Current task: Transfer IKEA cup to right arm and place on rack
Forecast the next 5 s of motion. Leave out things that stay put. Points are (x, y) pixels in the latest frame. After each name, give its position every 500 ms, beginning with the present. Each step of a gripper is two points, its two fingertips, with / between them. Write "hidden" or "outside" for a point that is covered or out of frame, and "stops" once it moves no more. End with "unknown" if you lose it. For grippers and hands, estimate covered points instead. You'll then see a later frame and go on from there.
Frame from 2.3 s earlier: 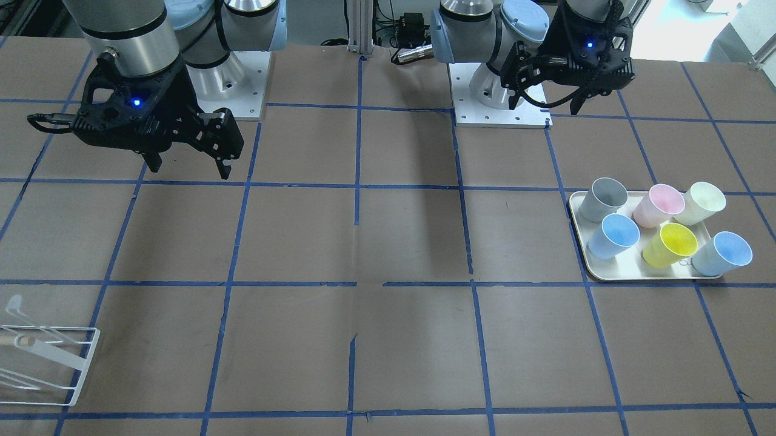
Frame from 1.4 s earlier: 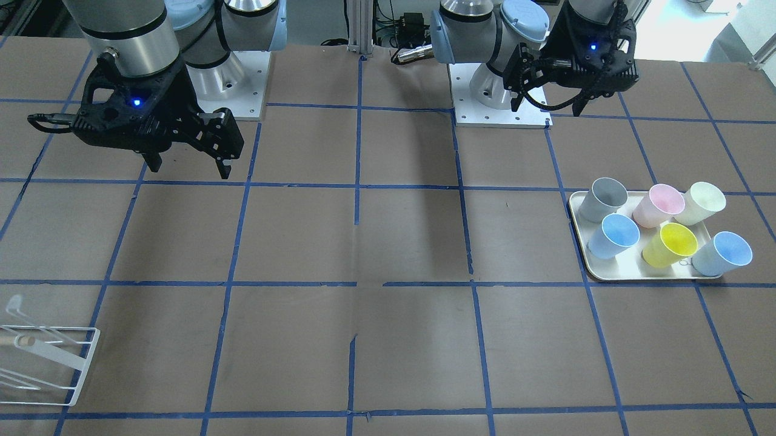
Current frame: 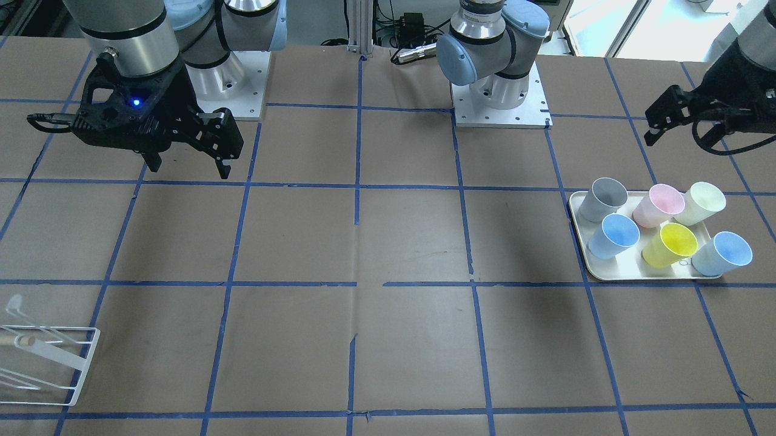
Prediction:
white cup: (701, 202) (701, 202) (701, 202) (701, 202) (701, 202) (701, 202) (701, 202) (698, 193) (693, 175) (688, 157) (654, 144)
robot's left gripper: (702, 145)/(649, 142) (765, 158)/(714, 151) outside/(736, 158) outside/(738, 176) (767, 196)/(728, 188) (754, 203)/(718, 194) (742, 207)/(711, 198) (720, 203)/(715, 202) (727, 188)/(726, 188) (738, 159)/(737, 158) (681, 150)/(681, 150)
robot's right gripper: (223, 174)/(160, 167) (222, 174)/(160, 167) (222, 174)/(160, 167) (220, 175)/(157, 168) (175, 181)/(113, 171) (86, 159)/(24, 143) (46, 142)/outside (73, 145)/(36, 138) (135, 146)/(119, 154) (187, 155)/(181, 170) (243, 124)/(250, 157)

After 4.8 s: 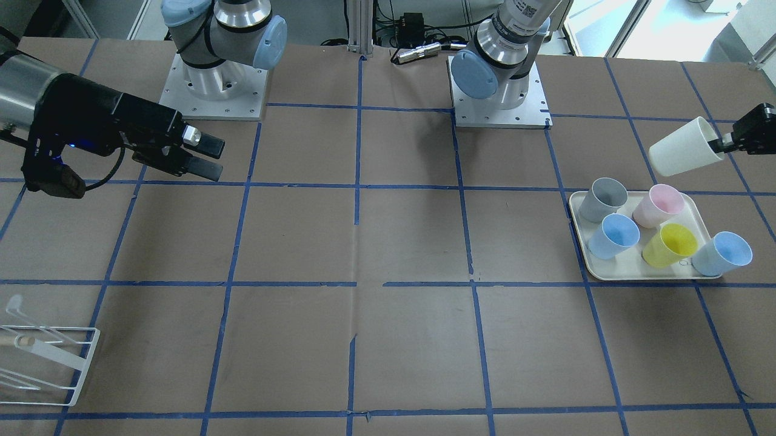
white cup: (685, 147) (612, 141) (539, 126) (487, 104) (459, 84) (436, 67) (426, 68) (422, 70) (422, 66) stops
robot's left gripper: (708, 150)/(708, 150) (636, 148)/(635, 148) (557, 132)/(557, 132) (497, 106)/(497, 106) (472, 90)/(472, 90) (448, 75)/(449, 74) (438, 81)/(438, 80) (434, 81)/(434, 80) (433, 77)/(433, 76) (433, 73)/(433, 72) (435, 76)/(439, 55)
robot's right gripper: (221, 150)/(220, 172) (297, 74)/(306, 122) outside/(368, 50) outside/(372, 55) (370, 41)/(372, 89) (370, 80)/(371, 117) (398, 67)/(394, 106) (405, 64)/(400, 103) (408, 67)/(402, 102) (412, 72)/(407, 98) (410, 73)/(406, 99)

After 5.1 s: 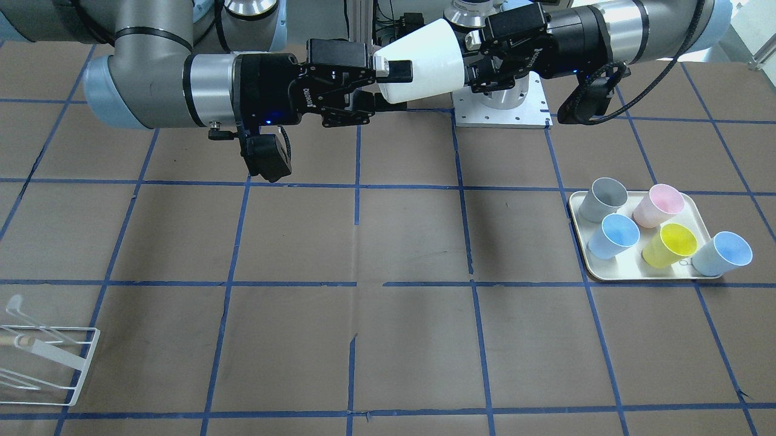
white cup: (420, 62) (383, 94) (346, 126) (242, 184) (131, 235) (31, 277) (29, 290) (35, 300) (40, 311) stops
robot's left gripper: (437, 78)/(442, 52) (462, 99)/(454, 65) (519, 137)/(488, 121) (561, 153)/(512, 147) (539, 146)/(490, 139) (550, 135)/(499, 130) (552, 131)/(500, 126) (538, 123)/(485, 117) (550, 113)/(496, 107) (551, 119)/(498, 114) (556, 134)/(502, 130)
robot's right gripper: (409, 74)/(405, 100) (391, 83)/(385, 110) (354, 122)/(333, 143) (259, 187)/(227, 199) (97, 244)/(53, 250) (21, 278)/outside (19, 290)/outside (14, 309)/outside (22, 320)/outside (26, 305)/outside (127, 250)/(55, 260)

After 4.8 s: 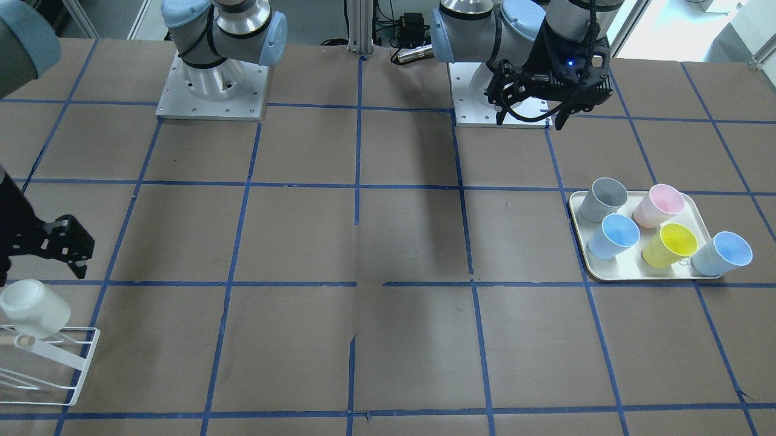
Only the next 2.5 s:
robot's left gripper: (554, 126)/(500, 122) (557, 143)/(503, 138) (558, 149)/(503, 145) stops
robot's right gripper: (75, 275)/(1, 281) (194, 216)/(125, 225) (253, 155)/(189, 164) (250, 133)/(186, 142) (212, 133)/(145, 136) (209, 133)/(143, 130)

